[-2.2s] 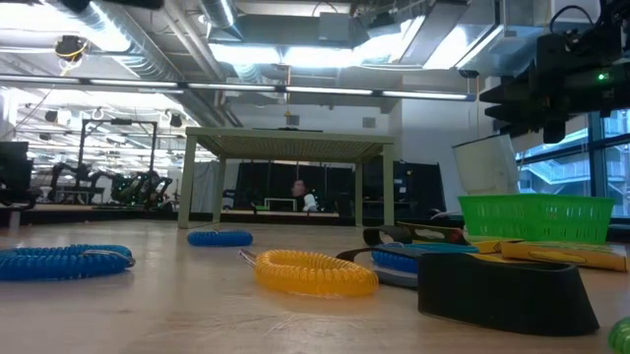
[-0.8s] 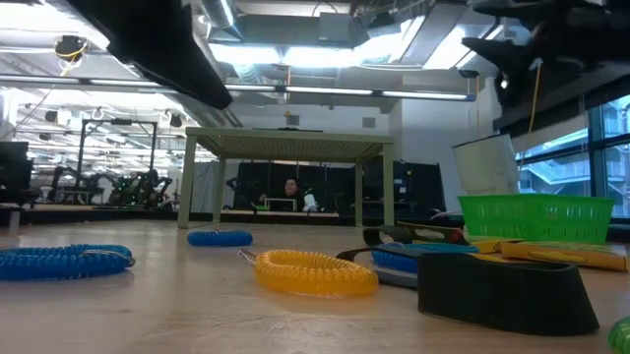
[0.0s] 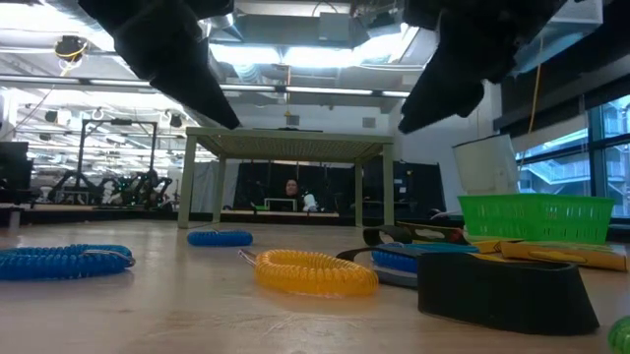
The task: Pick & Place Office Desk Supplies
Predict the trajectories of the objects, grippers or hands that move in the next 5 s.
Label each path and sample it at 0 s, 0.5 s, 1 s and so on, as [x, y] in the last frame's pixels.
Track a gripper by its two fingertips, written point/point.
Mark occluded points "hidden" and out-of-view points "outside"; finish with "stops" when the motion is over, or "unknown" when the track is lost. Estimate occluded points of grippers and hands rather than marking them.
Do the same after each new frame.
Crayola crayon box with dark hang tab: [449, 239] [449, 239] [449, 239] [449, 239] [449, 239] [448, 239] [438, 220] [413, 171] [398, 147] [403, 175] [418, 207]
teal rubber band: [426, 249] [426, 249] [426, 249] [426, 249] [426, 249] [427, 248] [419, 206] [411, 120] [420, 93] [418, 134] [413, 207]
robot's right gripper: [403, 120]/[400, 134] [418, 208]/[408, 219] [404, 209]/[413, 210] [404, 209]/[415, 211] [411, 244]/[421, 238] [418, 245]/[420, 244] [423, 220]/[423, 220] [393, 112]/[393, 112] [389, 91]/[389, 91] [388, 142]/[388, 142] [397, 196]/[397, 196]

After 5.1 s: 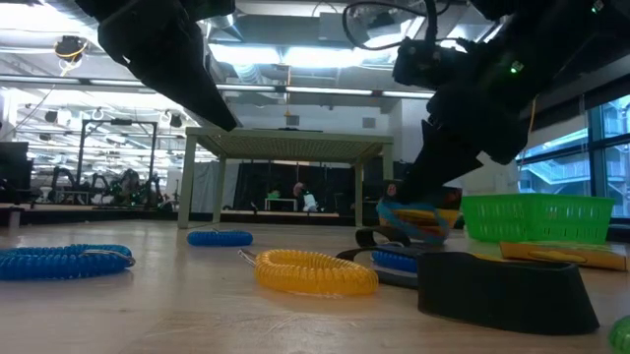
Crayola crayon box with dark hang tab: [421, 213] [430, 233] [432, 236] [433, 237] [437, 236] [435, 231] [402, 175] [382, 98] [429, 73] [515, 144] [534, 191]
teal rubber band: [412, 221] [422, 239] [431, 237] [434, 235] stops
robot's left gripper: [233, 127]/[232, 129] [233, 127]/[232, 129] [233, 128]/[232, 129] [233, 128]/[232, 129] [233, 128]/[232, 129] [233, 128]/[232, 129] [233, 128]/[232, 129] [233, 128]/[232, 129] [226, 131]/[222, 131] [218, 136]/[212, 134] [218, 136]/[212, 134]
robot's right gripper: [399, 201]/[399, 201] [405, 209]/[406, 208] [420, 221]/[421, 221] [442, 231]/[441, 225] [446, 254]/[445, 245] [445, 247]/[445, 247] [411, 164]/[411, 164] [399, 54]/[399, 55] [455, 47]/[455, 47] [538, 112]/[539, 113] [550, 117]/[553, 118]

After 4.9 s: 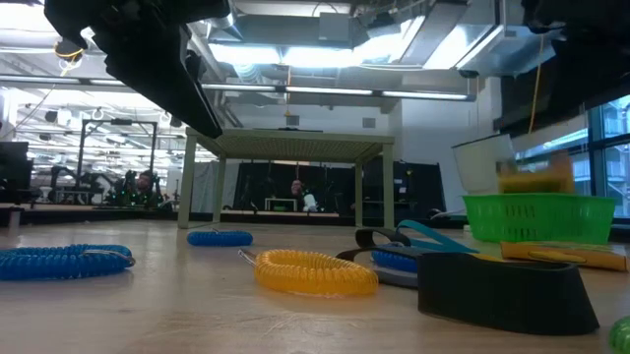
Crayola crayon box with yellow back and barcode: [563, 256] [563, 256] [563, 256] [563, 256] [563, 256] [563, 256] [563, 256] [567, 256] [570, 255] [573, 254] [554, 237]
robot's right gripper: [552, 118]/[554, 119] [547, 116]/[554, 118] [538, 76]/[544, 92] [530, 99]/[524, 117] [553, 181]/[529, 178] [566, 184]/[546, 187] [565, 249]/[547, 241] [564, 256]/[548, 245] [571, 273]/[564, 268] [572, 269]/[572, 269] [531, 202]/[531, 201]

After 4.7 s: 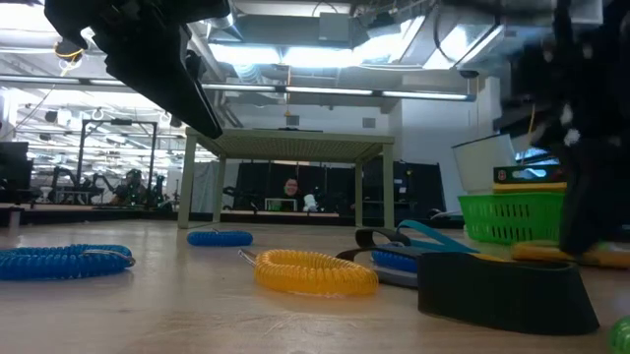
Crayola crayon box with yellow back and barcode: [575, 254] [540, 226] [526, 209] [525, 201] [525, 212] [525, 235] [526, 259] stops
robot's left gripper: [218, 136]/[212, 134] [218, 136]/[212, 134] [218, 136]/[212, 134] [219, 136]/[212, 134] [218, 136]/[212, 134] [220, 135]/[214, 132] [238, 121]/[235, 117] [287, 113]/[283, 108] [405, 111]/[402, 121] [473, 188]/[476, 223] [469, 229]/[464, 265]
robot's right gripper: [566, 251]/[566, 250] [518, 177]/[518, 177] [524, 175]/[524, 175] [520, 151]/[520, 151] [513, 125]/[513, 125] [496, 95]/[496, 95] [507, 85]/[507, 86] [532, 106]/[538, 122] [564, 165]/[576, 174] [555, 192]/[567, 194] [551, 232]/[562, 226]

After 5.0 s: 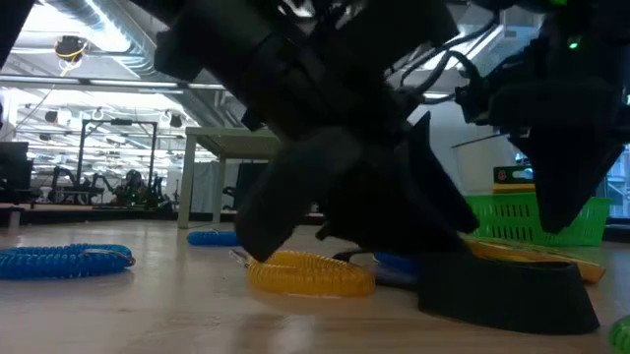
Crayola crayon box with yellow back and barcode: [526, 259] [520, 256] [539, 259] [549, 261] [543, 261] [536, 261] [529, 258] [519, 250] [506, 226] [486, 201] [477, 194]
yellow spiral wrist coil: [310, 273] [309, 272] [298, 274] [293, 274] [296, 275] [299, 275] [302, 275] [299, 273] [293, 271] stops
blue spiral wrist coil: [406, 260] [395, 254] stops
robot's left gripper: [469, 229]/[464, 265] [456, 231]/[455, 257] [466, 245]/[465, 252] [475, 243]/[468, 268] [512, 202]/[512, 233] [494, 232]/[493, 265] [490, 239]/[490, 254] [493, 241]/[493, 242] [483, 194]/[483, 194] [483, 144]/[483, 144] [486, 137]/[486, 137]
robot's right gripper: [551, 232]/[562, 226] [544, 234]/[554, 229] [534, 233]/[545, 229] [538, 233]/[547, 229] [605, 243]/[610, 238] [596, 277]/[599, 268] [580, 277]/[583, 270] [579, 274]/[582, 267] [531, 173]/[532, 177] [549, 135]/[541, 146] [568, 134]/[530, 146]

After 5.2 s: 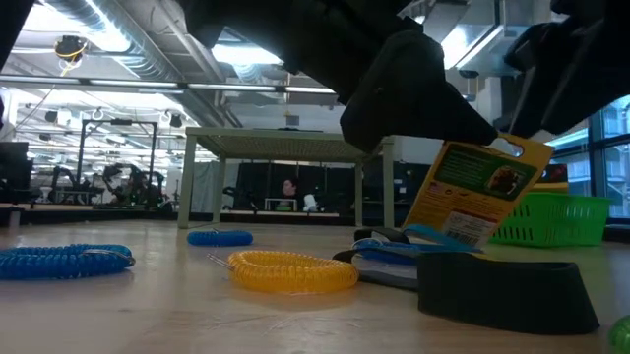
Crayola crayon box with yellow back and barcode: [477, 193] [494, 185] [511, 180] [529, 184] [507, 90] [522, 120] [544, 160] [549, 181] [555, 202] stops
teal rubber band: [440, 241] [443, 241] [446, 242] [452, 246] [455, 251] stops
robot's left gripper: [488, 135]/[488, 135] [506, 104]/[507, 105] [509, 104]/[509, 104] [496, 97]/[510, 99] [440, 11]/outside outside outside outside outside [380, 47]/[385, 39] [245, 130]/[228, 133]
robot's right gripper: [549, 132]/[515, 140] [525, 133]/[508, 138] [517, 137]/[516, 138] [540, 141]/[539, 141] [511, 57]/[511, 58] [518, 94]/[518, 94] [535, 139]/[535, 139] [507, 143]/[508, 143] [503, 144]/[513, 142] [443, 57]/[452, 73] [378, 138]/[395, 149]

